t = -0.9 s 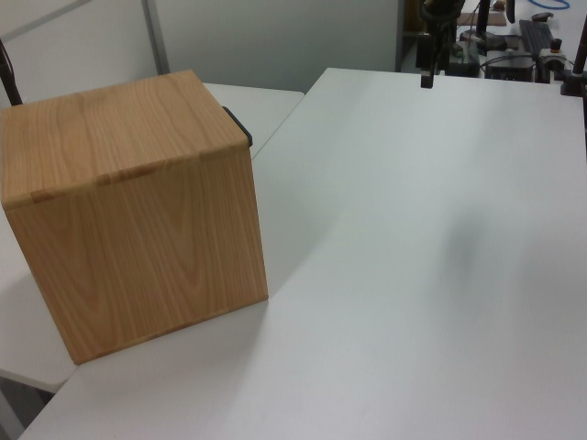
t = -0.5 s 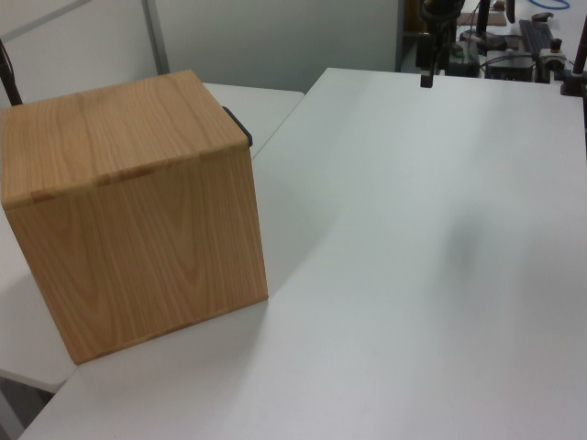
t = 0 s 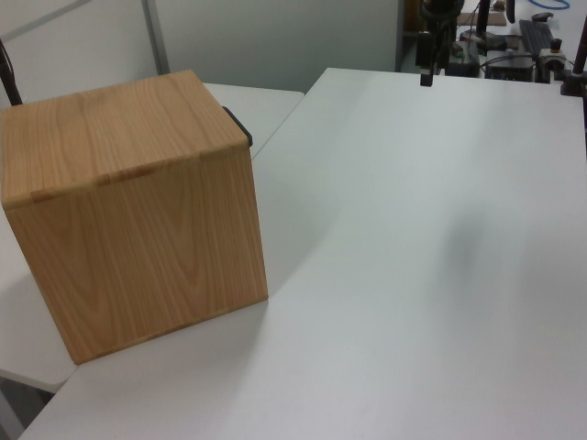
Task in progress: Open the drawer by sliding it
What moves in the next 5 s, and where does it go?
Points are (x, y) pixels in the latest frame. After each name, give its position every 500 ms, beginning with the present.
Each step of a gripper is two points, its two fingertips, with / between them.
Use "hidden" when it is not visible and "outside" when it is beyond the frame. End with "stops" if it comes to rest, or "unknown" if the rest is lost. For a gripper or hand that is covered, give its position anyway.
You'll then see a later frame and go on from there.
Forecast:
wooden drawer with black handle: (151, 165) (151, 165) (151, 165) (151, 165) (151, 165) (151, 165) (151, 165) (155, 164) (170, 161) stops
gripper: (441, 70)/(426, 86) (440, 69)/(424, 85) (397, 92)/(367, 93) (333, 92)/(300, 73) (282, 110)/(250, 88) (266, 131)/(235, 112) (250, 145)/(228, 131) (236, 140)/(229, 135) (251, 114)/(245, 109) (284, 118)/(280, 116) (293, 120)/(274, 109)

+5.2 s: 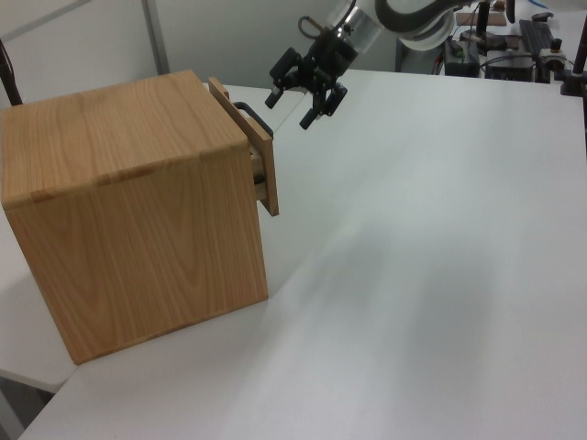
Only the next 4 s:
wooden drawer with black handle: (173, 160) (175, 160) (179, 159) (196, 154) (223, 147) (251, 140) (271, 136) stops
gripper: (300, 127)/(268, 108) (274, 136)/(253, 124) (261, 129)/(255, 125) (273, 126)/(268, 122) (300, 119)/(294, 116) (326, 112)/(321, 110) (348, 105)/(342, 102) (370, 86)/(354, 77) (430, 59)/(403, 65)

